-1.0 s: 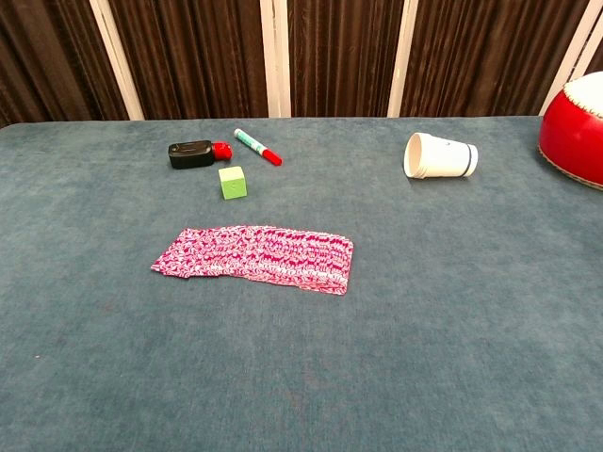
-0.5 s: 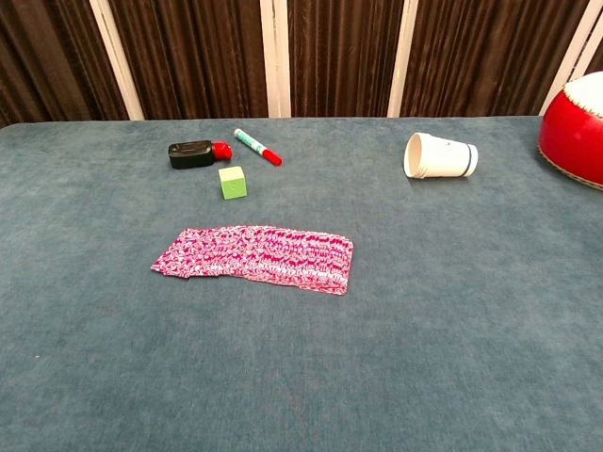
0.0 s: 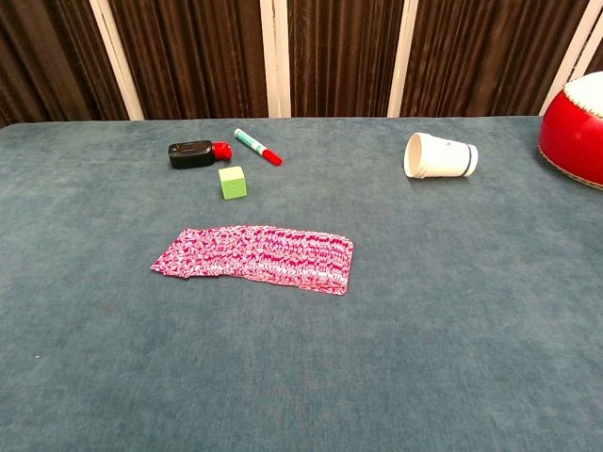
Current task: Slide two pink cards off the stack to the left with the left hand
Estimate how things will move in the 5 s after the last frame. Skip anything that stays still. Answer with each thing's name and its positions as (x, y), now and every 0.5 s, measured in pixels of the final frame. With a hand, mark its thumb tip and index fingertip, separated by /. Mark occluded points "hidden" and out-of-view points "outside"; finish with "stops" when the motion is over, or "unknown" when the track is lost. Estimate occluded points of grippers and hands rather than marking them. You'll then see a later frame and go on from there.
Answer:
pink patterned card: (185, 252) (185, 252) (185, 252) (185, 252) (183, 253) (177, 254) (119, 254) (68, 256) stops
robot hand with orange fingertip: outside outside (16, 188)/(71, 161) (87, 230)/(145, 212) (120, 257)/(173, 241) (119, 270)/(172, 253) (58, 273)/(113, 254) (8, 267)/(68, 249) (43, 237)/(106, 220) (123, 241)/(175, 226) (145, 259)/(193, 243)

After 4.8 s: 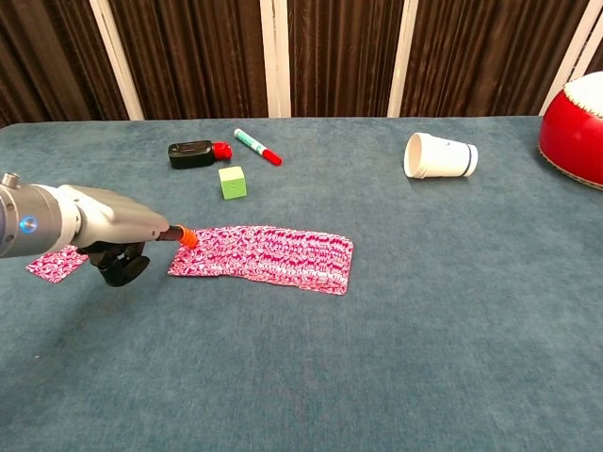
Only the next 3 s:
pink patterned card: (195, 251) (187, 247) (171, 227) (155, 211) stops
robot hand with orange fingertip: (149, 259)/(196, 245) (140, 258)/(187, 241) (127, 240)/(170, 222) (120, 218)/(154, 206) (120, 199)/(154, 186) (58, 189)/(124, 139) outside

